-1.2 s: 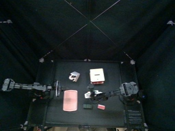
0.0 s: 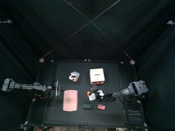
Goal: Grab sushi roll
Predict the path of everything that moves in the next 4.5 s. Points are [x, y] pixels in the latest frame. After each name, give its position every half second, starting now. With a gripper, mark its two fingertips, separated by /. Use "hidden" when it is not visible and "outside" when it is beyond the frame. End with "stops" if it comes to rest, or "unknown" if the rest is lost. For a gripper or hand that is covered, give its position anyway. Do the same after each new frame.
robot's left gripper: [68, 89]/[68, 89] [69, 90]/[68, 95] [76, 95]/[75, 102] [83, 100]/[82, 106] [86, 103]/[85, 109] [86, 104]/[85, 110] [88, 104]/[87, 111] stops
robot's right gripper: [88, 94]/[93, 91] [93, 90]/[97, 87] [98, 86]/[102, 82] [100, 85]/[104, 82] [101, 87]/[105, 83] stops

